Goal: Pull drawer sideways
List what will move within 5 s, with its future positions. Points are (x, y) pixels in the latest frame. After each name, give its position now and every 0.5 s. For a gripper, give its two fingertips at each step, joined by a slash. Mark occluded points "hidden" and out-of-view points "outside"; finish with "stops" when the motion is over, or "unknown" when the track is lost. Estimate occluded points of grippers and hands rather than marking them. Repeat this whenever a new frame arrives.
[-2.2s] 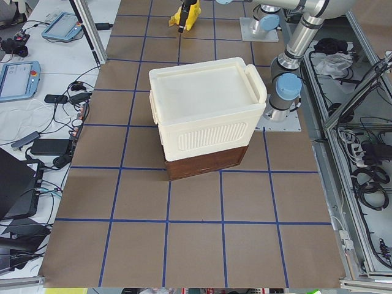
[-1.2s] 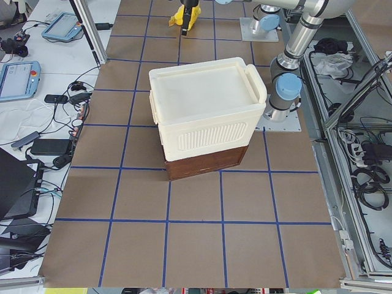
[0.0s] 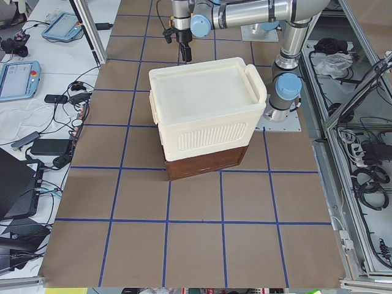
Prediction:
black robot gripper: (189, 62)/(185, 61) (186, 68)/(183, 67) (185, 70)/(182, 69) (185, 71)/(181, 70) (185, 72)/(181, 70) (185, 72)/(181, 70) (185, 72)/(181, 71) (186, 73)/(182, 72) (186, 77)/(182, 76) (186, 82)/(182, 81) (186, 87)/(181, 86)

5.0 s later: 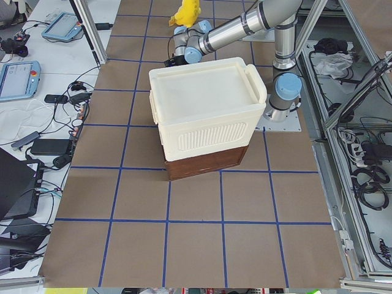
black robot gripper: (186, 87)/(181, 86) (187, 91)/(182, 90) (189, 96)/(183, 95) (189, 98)/(184, 97) stops

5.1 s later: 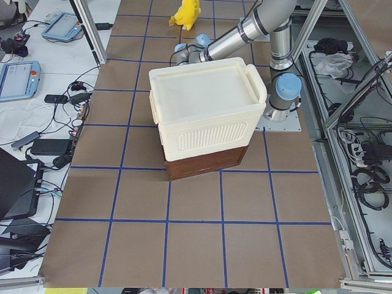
black robot gripper: (187, 100)/(183, 99) (187, 100)/(183, 98) (187, 99)/(184, 98) (187, 99)/(184, 98) (186, 99)/(183, 98) (186, 97)/(183, 96) (186, 95)/(183, 94) (186, 93)/(183, 92) (186, 91)/(183, 89) (186, 88)/(183, 87) (187, 86)/(183, 85)

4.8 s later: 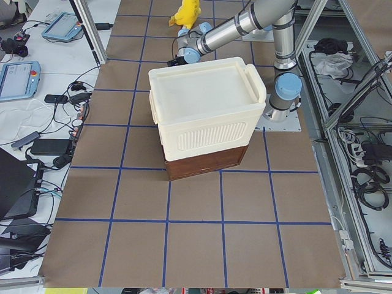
black robot gripper: (187, 86)/(183, 85) (187, 86)/(183, 84) (187, 85)/(183, 84) (187, 85)/(183, 83) (186, 75)/(183, 73) (186, 65)/(183, 63) (185, 55)/(184, 52) (187, 41)/(186, 39) (184, 41)/(184, 38) stops

